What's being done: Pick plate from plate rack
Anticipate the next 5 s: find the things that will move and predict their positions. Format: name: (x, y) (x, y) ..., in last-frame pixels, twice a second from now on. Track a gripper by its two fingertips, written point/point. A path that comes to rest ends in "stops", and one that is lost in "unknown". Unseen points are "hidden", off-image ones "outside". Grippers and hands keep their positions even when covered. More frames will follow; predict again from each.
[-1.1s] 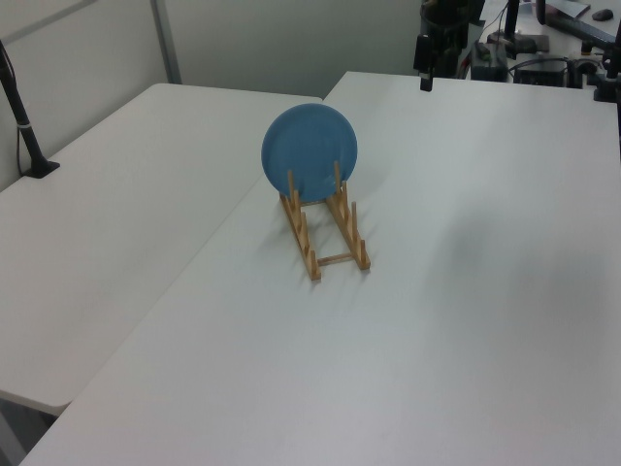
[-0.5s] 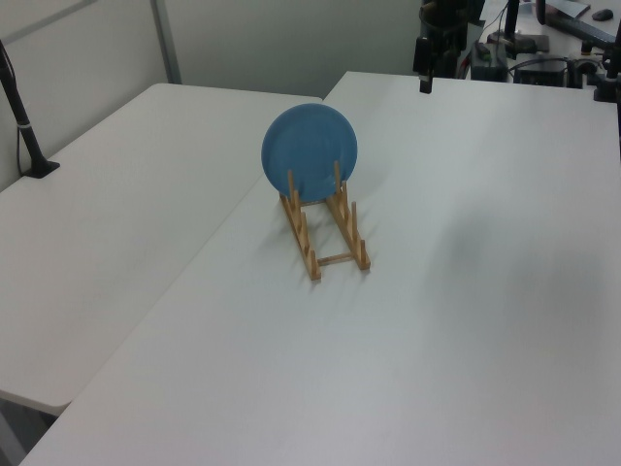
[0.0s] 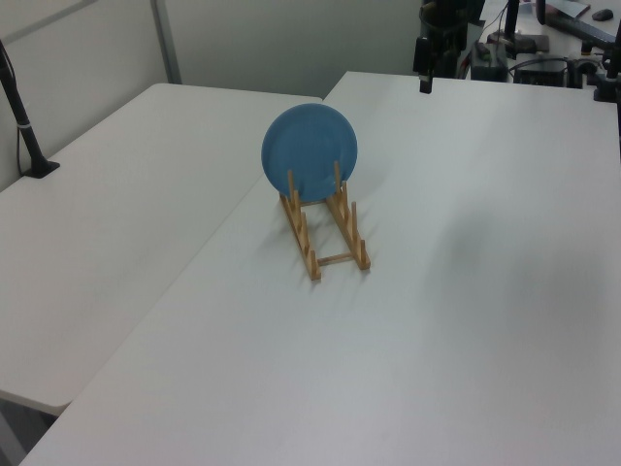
blue plate: (310, 152) (310, 152) (310, 152) (310, 152) (310, 152) (310, 152) (310, 152) (306, 152) (293, 148) (289, 127) (317, 79)
gripper: (448, 77)/(425, 92) (447, 77)/(426, 92) (445, 74)/(429, 90) (393, 43)/(381, 63) (346, 38)/(338, 70) (321, 88)/(312, 118) (316, 95)/(309, 120) (311, 105)/(309, 111) (307, 106)/(307, 109) (305, 83)/(304, 86) (329, 15)/(328, 17)

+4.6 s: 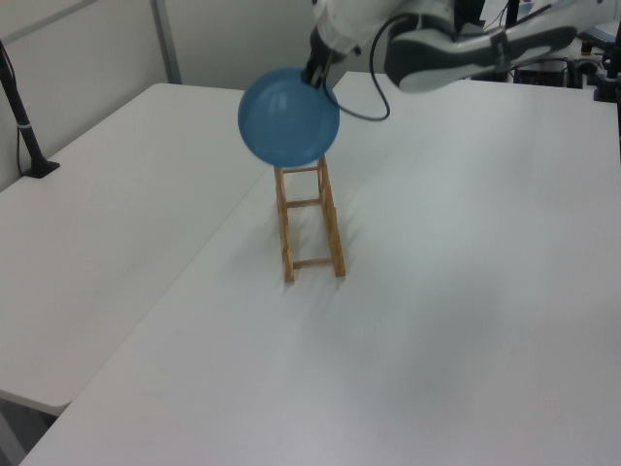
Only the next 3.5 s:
blue plate: (288, 117) (325, 69) (382, 91) (417, 144) (420, 171) (429, 174) stops
gripper: (306, 73)/(305, 76) (344, 11)/(342, 12) (413, 68)/(412, 68) (441, 122)/(439, 122) (436, 151)/(435, 151) (451, 148)/(445, 152) (445, 121)/(430, 132) (449, 84)/(434, 98)

